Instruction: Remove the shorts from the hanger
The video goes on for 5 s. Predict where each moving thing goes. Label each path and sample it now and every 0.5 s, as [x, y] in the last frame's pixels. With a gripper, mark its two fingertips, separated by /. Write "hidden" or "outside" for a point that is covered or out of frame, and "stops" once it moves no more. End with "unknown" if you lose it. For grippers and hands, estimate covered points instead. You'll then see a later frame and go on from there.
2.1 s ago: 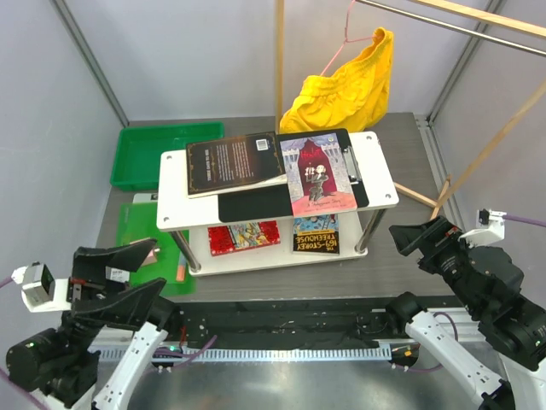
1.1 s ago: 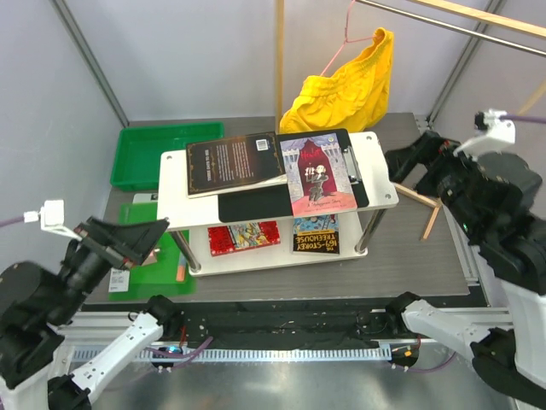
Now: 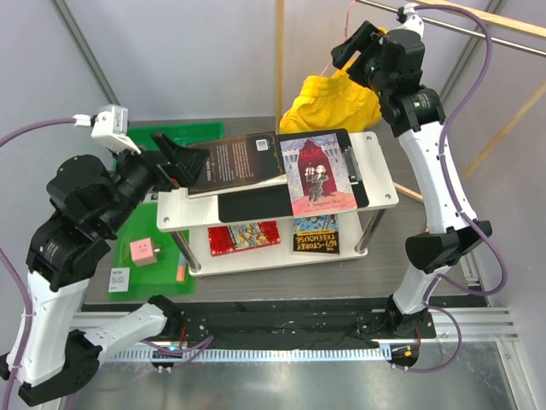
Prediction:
yellow shorts: [346, 96] [346, 96] [347, 93] [348, 84] [346, 78] [344, 73] [354, 88] [361, 103] [353, 107] [351, 102] [350, 101]
pink wire hanger: [346, 56] [346, 56] [346, 54] [345, 48] [340, 42] [337, 36] [354, 49] [372, 63] [378, 64] [384, 60] [385, 60]
robot's left gripper: [175, 151]/[207, 149] [191, 155]/[223, 162] [184, 164]/[214, 178] [184, 166]/[214, 181] [188, 168]/[218, 181] [190, 168]/[220, 181] [200, 155]/[231, 164] [219, 122]/[252, 128] [245, 98]/[274, 110] [267, 97]/[287, 111] [272, 104]/[287, 111]
robot's right gripper: [334, 52]/[356, 65] [323, 62]/[336, 71] [322, 64]/[327, 67] [325, 66]/[326, 66] [320, 64]/[320, 65] [317, 59]/[318, 59] [308, 72]/[309, 72] [340, 65]/[340, 66] [350, 56]/[350, 56] [356, 49]/[356, 50] [357, 48]/[357, 49]

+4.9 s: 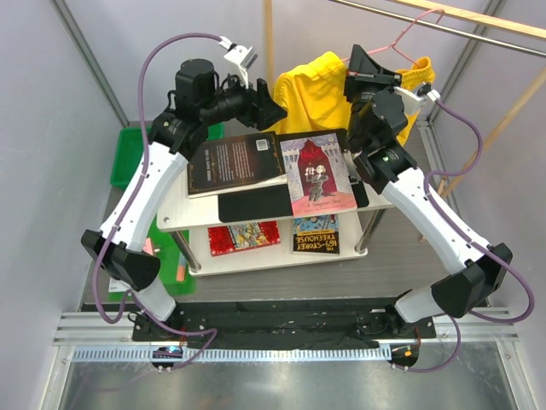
yellow shorts: [350, 102] [352, 99] [352, 100] [352, 100] [350, 105] [350, 106] [340, 105] [302, 109] [261, 105] [212, 90] [151, 87]
pink wire hanger: [384, 60] [391, 58] [390, 59] [390, 59] [393, 69] [396, 75] [402, 72] [372, 74] [368, 71] [402, 73] [378, 79]
robot's left gripper: [272, 104]/[287, 112] [282, 101]/[283, 101] [275, 109]/[295, 120] [288, 101]/[302, 109] [277, 96]/[277, 96] [262, 92]/[262, 92] [256, 94]/[256, 94] [264, 86]/[264, 86] [262, 68]/[262, 68] [174, 26]/[174, 26] outside
robot's right gripper: [356, 49]/[356, 50] [362, 46]/[362, 47] [362, 48]/[362, 49] [362, 48]/[362, 49] [368, 58]/[368, 59] [382, 61]/[382, 62] [405, 57]/[405, 57] [353, 59]/[352, 60] [339, 54]/[338, 55] [400, 55]/[400, 56] [350, 70]/[350, 71]

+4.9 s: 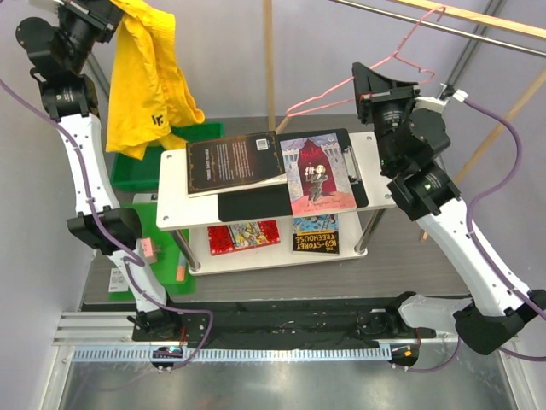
yellow shorts: [148, 84] [156, 96] [165, 115] [173, 128] [177, 136] [176, 141] [171, 144] [169, 147] stops
pink wire hanger: [378, 78] [379, 81] [376, 84] [373, 87] [370, 90] [373, 91] [374, 79] [383, 65] [392, 58] [385, 59] [374, 57]
robot's left gripper: outside [126, 4]/[127, 4] [156, 51]/[157, 50] [170, 91]/[170, 91] [182, 107]/[183, 107] [173, 120]/[174, 120] [159, 136]/[159, 135] [157, 154]/[157, 154] [148, 163]/[158, 141] [149, 169]/[159, 144] [139, 162]/[153, 139]
robot's right gripper: [357, 66]/[356, 67] [356, 72]/[356, 73] [356, 75]/[356, 76] [351, 79]/[351, 80] [349, 82]/[349, 83] [352, 83]/[352, 83] [352, 81]/[352, 82] [368, 46]/[368, 47] [372, 47]/[372, 48] [369, 56]/[369, 57] [353, 56]/[353, 57]

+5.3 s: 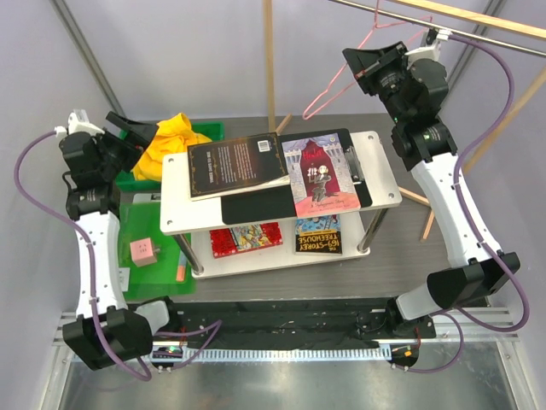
pink wire hanger: [368, 54] [360, 56] [353, 58] [359, 60] [365, 60] [359, 68] [358, 69] [363, 64] [368, 61] [374, 63] [366, 65]
robot's left gripper: [142, 147]/[156, 126] [161, 120]/[179, 106] [204, 120]/[222, 117] [231, 132]/[247, 134] [229, 132]/[246, 134] [228, 132]/[244, 135] [228, 132]/[245, 135] [228, 132]/[244, 136] [228, 132]/[245, 135] [229, 133]/[245, 137] [223, 134]/[243, 137]
robot's right gripper: [347, 53]/[347, 54] [332, 64]/[332, 64] [332, 68]/[333, 69] [336, 67]/[337, 67] [340, 62]/[341, 63] [332, 70]/[333, 71] [333, 74]/[333, 74] [340, 70]/[340, 70] [343, 67]/[344, 67] [349, 70]/[350, 70] [347, 75]/[356, 88]

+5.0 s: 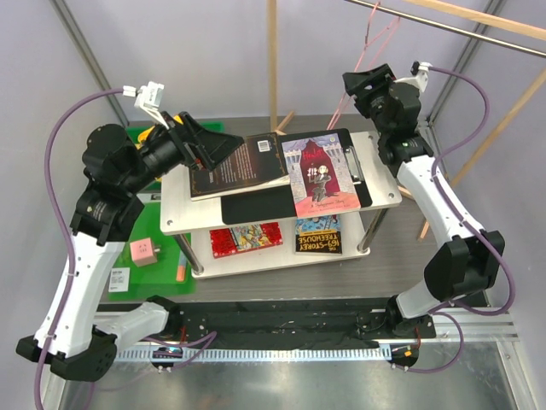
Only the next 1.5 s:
robot's left gripper: [223, 135]/[242, 137] [211, 142]/[233, 145] [168, 172]/[194, 173] [145, 238]/[168, 233]
robot's right gripper: [346, 75]/[357, 90] [364, 89]/[390, 108] [413, 151]/[445, 172] [396, 237]/[426, 256]

